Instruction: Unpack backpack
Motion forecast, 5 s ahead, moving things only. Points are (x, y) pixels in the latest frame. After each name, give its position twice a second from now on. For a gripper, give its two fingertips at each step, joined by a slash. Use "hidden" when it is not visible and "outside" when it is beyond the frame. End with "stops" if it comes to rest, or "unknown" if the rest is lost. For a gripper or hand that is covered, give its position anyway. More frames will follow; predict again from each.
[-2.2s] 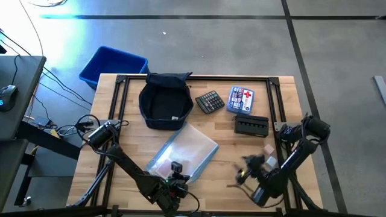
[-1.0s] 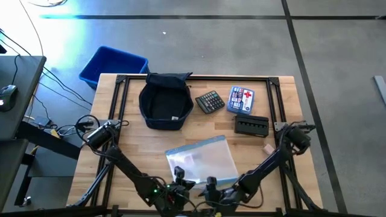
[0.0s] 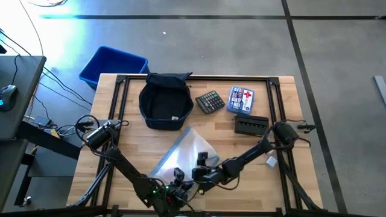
translucent zip pouch with blue edges: (184, 160) (180, 164) (175, 167) (173, 169) (173, 169) (178, 166) (186, 163) (190, 160) (187, 156) (182, 155) (179, 154)
robot's left gripper: (193, 184)/(193, 184) (187, 187)/(187, 187) (183, 191)/(183, 191) (184, 193)/(184, 193) (182, 191)/(182, 191) (187, 185)/(187, 185) (203, 184)/(203, 184) (189, 182)/(189, 182) (187, 180)/(187, 180) (187, 179)/(187, 179) (185, 177)/(185, 177)
robot's right gripper: (190, 173)/(190, 165) (183, 181)/(182, 174) (179, 183)/(178, 176) (178, 181)/(176, 176) (185, 176)/(185, 176) (190, 171)/(190, 171) (206, 160)/(206, 160) (195, 183)/(195, 183) (191, 174)/(191, 168) (185, 161)/(185, 157) (191, 165)/(191, 165)

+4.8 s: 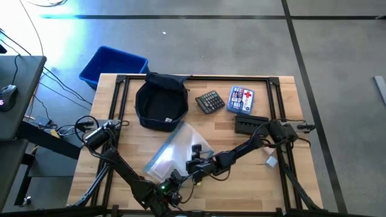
translucent zip pouch with blue edges: (179, 154) (180, 153) (180, 153) (181, 153) (183, 153) (188, 158) (187, 158) (187, 158) (190, 161) (191, 161) (189, 157)
clear packet with green label: hidden hidden (229, 157) (241, 149) stops
pink playing card box: (163, 166) (163, 166) (163, 166) (164, 166) (166, 166) (172, 167) (170, 166) hidden hidden hidden hidden
robot's left gripper: (187, 178)/(187, 178) (185, 176)/(185, 176) (185, 176)/(185, 176) (185, 176)/(185, 176) (186, 176)/(186, 176) (191, 187)/(191, 187) (181, 179)/(181, 184) (157, 154)/(158, 156) (171, 164)/(171, 164) (180, 167)/(180, 167) (181, 149)/(181, 149)
robot's right gripper: (185, 161)/(185, 161) (205, 176)/(205, 176) (239, 135)/(239, 135) (242, 129)/(242, 129) (206, 173)/(206, 173) (193, 172)/(194, 169) (192, 173)/(194, 165) (190, 174)/(193, 166) (191, 179)/(192, 170) (189, 182)/(189, 173) (188, 174)/(189, 162)

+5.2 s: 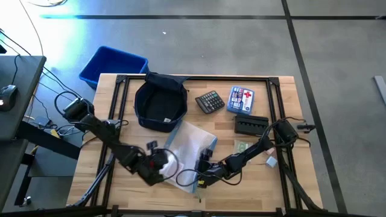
translucent zip pouch with blue edges: (188, 156) (195, 161) (200, 164) (198, 155) (201, 158) (201, 159) stops
robot's left gripper: (168, 161)/(168, 161) (165, 167)/(165, 167) (177, 156)/(177, 156) (178, 159)/(178, 159) (186, 165)/(186, 165) (185, 165)/(185, 165) (180, 160)/(180, 160) stops
robot's right gripper: (191, 171)/(193, 160) (188, 175)/(190, 163) (188, 179)/(189, 167) (188, 176)/(189, 164) (188, 180)/(188, 168) (190, 183)/(189, 172) (196, 183)/(195, 178) (200, 182)/(200, 179) (199, 182)/(198, 172) (204, 183)/(200, 168) (202, 181)/(201, 169)

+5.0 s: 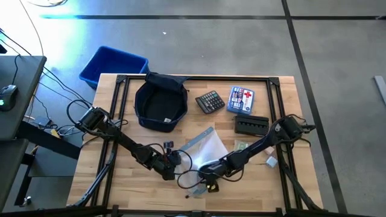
translucent zip pouch with blue edges: (200, 162) (200, 161) (200, 160) (200, 160) (200, 160) (200, 160) (200, 160) (200, 160) (200, 160) (199, 157) (197, 152)
pink playing card box: hidden hidden (242, 159) (251, 119) (246, 118) (232, 112) (225, 110) (224, 115) (223, 118) stops
robot's right gripper: (202, 181)/(201, 169) (225, 192)/(225, 180) (250, 161)/(256, 151) (250, 125)/(261, 123) (246, 124)/(257, 122) (231, 112)/(241, 111) (221, 115)/(232, 113) (209, 154)/(214, 141) (202, 190)/(207, 177) (193, 161)/(197, 152) (195, 153)/(196, 150)

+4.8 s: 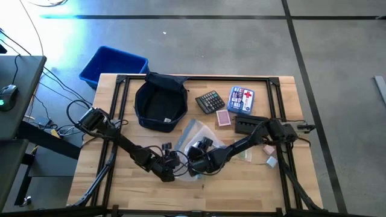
translucent zip pouch with blue edges: (197, 152) (197, 154) (196, 156) (195, 156) (195, 156) (195, 156) (195, 156) (190, 154) (185, 153) (183, 152) (183, 149)
slim lavender case: hidden hidden hidden (213, 163) hidden hidden (256, 142) stops
robot's left gripper: (177, 161)/(177, 161) (176, 161)/(176, 161) (173, 159)/(173, 159) (174, 160)/(174, 160) (173, 160)/(173, 160) (173, 160)/(173, 160) (173, 160)/(173, 160) (166, 153)/(166, 153) (178, 170)/(178, 170) (186, 186)/(185, 190) (186, 177)/(186, 184)
robot's right gripper: (191, 155)/(195, 147) (201, 166)/(201, 166) (212, 190)/(212, 190) (219, 149)/(219, 149) (236, 126)/(236, 126) (250, 138)/(250, 138) (246, 144)/(251, 140) (219, 159)/(224, 154) (213, 161)/(218, 155) stops

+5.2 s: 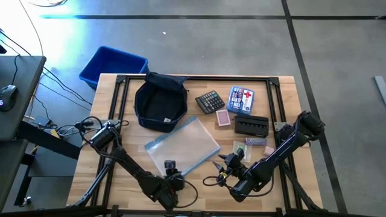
robot's left gripper: (181, 172)/(182, 177) (177, 167)/(178, 169) (179, 171)/(179, 171) (179, 172)/(179, 172) (179, 172)/(179, 172) (186, 172)/(186, 177) (186, 167)/(187, 173) (177, 160)/(179, 165) (173, 163)/(173, 163) stops
robot's right gripper: (213, 162)/(218, 156) (213, 162)/(218, 156) (211, 168)/(214, 161) (205, 168)/(207, 161) (202, 157)/(203, 153) (194, 155)/(194, 155) (195, 156)/(195, 156) (197, 157)/(197, 157) (201, 158)/(201, 158) (196, 171)/(196, 163) (204, 135)/(206, 128)

